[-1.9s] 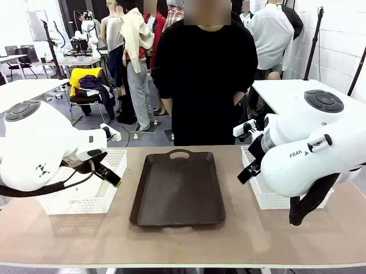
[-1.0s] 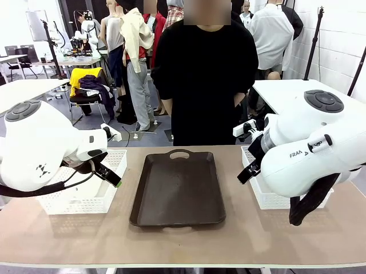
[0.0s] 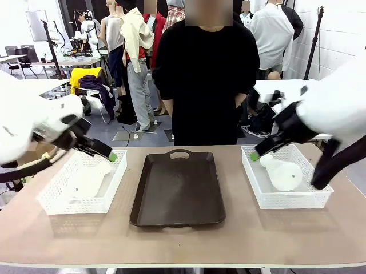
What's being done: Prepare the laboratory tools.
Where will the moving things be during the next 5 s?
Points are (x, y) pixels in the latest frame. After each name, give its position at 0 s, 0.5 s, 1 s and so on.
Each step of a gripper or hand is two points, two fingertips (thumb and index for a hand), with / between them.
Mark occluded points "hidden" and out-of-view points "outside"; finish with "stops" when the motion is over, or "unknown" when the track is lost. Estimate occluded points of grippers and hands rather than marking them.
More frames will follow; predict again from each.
hand on the left: outside outside (173, 144)/(172, 150) (174, 145)/(173, 151) (174, 146)/(173, 152) (174, 146)/(173, 152) (174, 147)/(172, 152) (172, 147)/(171, 152) (170, 147)/(168, 153) (164, 146)/(162, 152) (157, 147)/(155, 153)
hand on the right: outside outside outside (247, 145)/(250, 151) (249, 130)/(249, 136) (252, 118)/(259, 129) (251, 116)/(264, 131) (248, 117)/(262, 132) (245, 114)/(258, 130) (242, 113)/(255, 128) (239, 116)/(252, 131)
robot's left gripper: (115, 160)/(96, 154) (82, 142)/(76, 149) (56, 142)/(64, 159) (57, 150)/(64, 168) stops
robot's right gripper: (270, 151)/(252, 158) (289, 156)/(283, 151) (291, 162)/(292, 149) (291, 163)/(291, 149) (291, 163)/(291, 150) (291, 163)/(291, 150) (291, 163)/(291, 150) (291, 163)/(291, 150) (304, 144)/(297, 133) (307, 122)/(287, 121) (290, 134)/(269, 139)

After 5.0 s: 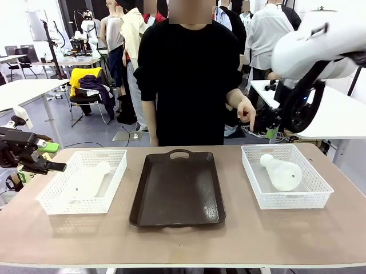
hand on the right: (239, 116)/(252, 131) (234, 118)/(246, 131) (233, 119)/(245, 131) (228, 126)/(233, 132) (223, 140)/(226, 146) (221, 146)/(223, 152) stops
robot's right gripper: (290, 134)/(269, 139) (278, 153)/(258, 158) (279, 154)/(259, 160) (279, 161)/(260, 166) (278, 163)/(262, 167) (276, 166)/(264, 168) stops

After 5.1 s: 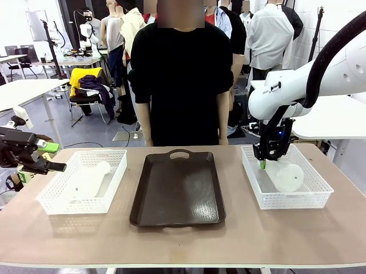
translucent plastic conical flask: (284, 173) (284, 172) (285, 172) (283, 172) (280, 172) (278, 171) (283, 172) (291, 171) (297, 165) (305, 153) (309, 146)
hand on the left: (152, 148)/(150, 155) (154, 143)/(153, 149) (155, 137)/(155, 142) (158, 131)/(158, 135) (161, 126)/(162, 129) (165, 126)/(165, 129) (171, 126)/(170, 131) (174, 127)/(171, 133) (172, 129)/(168, 138) (171, 135)/(167, 149) (171, 135)/(167, 150)
robot's right gripper: (275, 166)/(263, 168) (275, 163)/(263, 166) (278, 158)/(266, 161) (275, 164)/(264, 167) (271, 165)/(260, 167) (268, 166)/(257, 168) (270, 167)/(260, 170) (284, 166)/(272, 168) (290, 157)/(277, 158) (300, 140)/(286, 141) (302, 132)/(288, 133)

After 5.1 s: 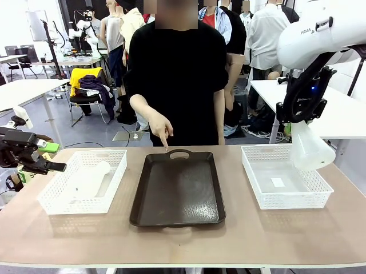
translucent plastic conical flask: (310, 144) (309, 146) (301, 136) (264, 99) (224, 107) (206, 113) (203, 117) (200, 121) stops
hand on the left: (172, 135)/(168, 150) (172, 134)/(168, 148) (173, 130)/(168, 144) (173, 126)/(167, 139) (171, 125)/(164, 137) (165, 124)/(154, 128) (158, 122)/(140, 114) (150, 121)/(126, 101) (146, 116)/(122, 93) (145, 123)/(124, 98) (145, 124)/(128, 99)
hand on the right: (219, 144)/(221, 150) (221, 143)/(223, 150) (225, 142)/(226, 148) (228, 142)/(229, 148) (229, 142)/(231, 148) (228, 143)/(230, 149) (225, 144)/(227, 150) stops
robot's right gripper: (303, 131)/(288, 133) (303, 133)/(288, 134) (295, 123)/(281, 126) (255, 83)/(244, 88) (204, 86)/(195, 92) (192, 103)/(185, 110) (191, 102)/(183, 108) (185, 108)/(177, 114) stops

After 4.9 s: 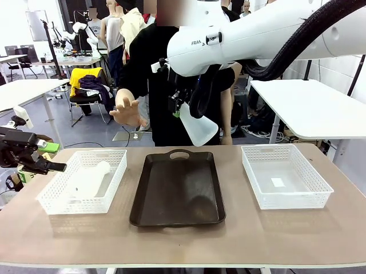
translucent plastic conical flask: (198, 123) (198, 123) (198, 123) (198, 123) (198, 123) (195, 124) (184, 128) (170, 127) (161, 130) (159, 142) (158, 154)
hand on the left: (145, 124)/(126, 98) (144, 124)/(137, 102) (154, 131)/(136, 118) (151, 128)/(139, 125) (147, 125)/(141, 132) (146, 125)/(144, 140) (156, 142)/(151, 148) (158, 143)/(156, 149) (160, 143)/(158, 150) (162, 142)/(159, 149) (163, 141)/(161, 148)
robot's right gripper: (184, 110)/(176, 116) (184, 110)/(176, 116) (184, 110)/(176, 116) (184, 110)/(176, 116) (184, 110)/(176, 116) (183, 110)/(175, 116) (171, 114)/(165, 120) (159, 113)/(154, 122) (145, 109)/(139, 116) (152, 126)/(147, 133) (150, 136)/(146, 143)

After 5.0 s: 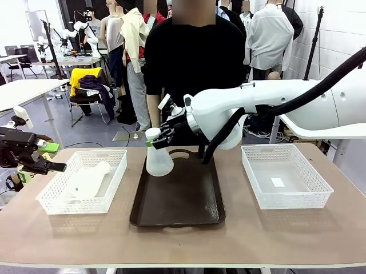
translucent plastic conical flask: (158, 154) (167, 158) (170, 159) stops
hand on the left: (163, 141)/(161, 148) (162, 141)/(160, 148) (162, 142)/(160, 149) (162, 143)/(160, 149) (162, 143)/(160, 150) (160, 144)/(158, 151) (156, 146)/(155, 153) (153, 147)/(151, 154) stops
robot's right gripper: (150, 136)/(146, 143) (159, 141)/(155, 147) (164, 143)/(159, 149) (174, 145)/(165, 156) (177, 145)/(168, 156) stops

